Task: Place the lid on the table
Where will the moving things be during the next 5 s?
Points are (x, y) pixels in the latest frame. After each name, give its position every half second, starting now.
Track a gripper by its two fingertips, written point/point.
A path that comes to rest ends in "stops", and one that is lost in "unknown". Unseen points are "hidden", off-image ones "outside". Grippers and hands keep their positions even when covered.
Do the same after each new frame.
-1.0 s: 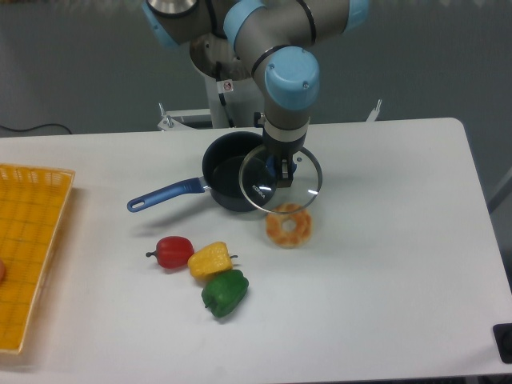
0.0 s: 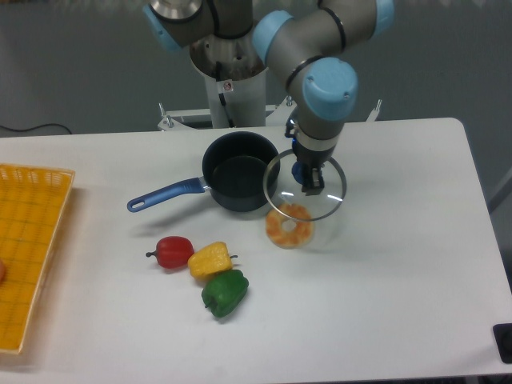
glass lid with blue knob: (305, 184) (330, 187) (352, 198) (358, 204) (365, 211) (370, 217) stops
gripper: (305, 188)/(301, 163) (334, 192)/(328, 166) (353, 200)/(347, 175) (369, 213)/(363, 188) (369, 217)/(363, 193) (375, 222)/(368, 197) (375, 224)/(368, 200) stops

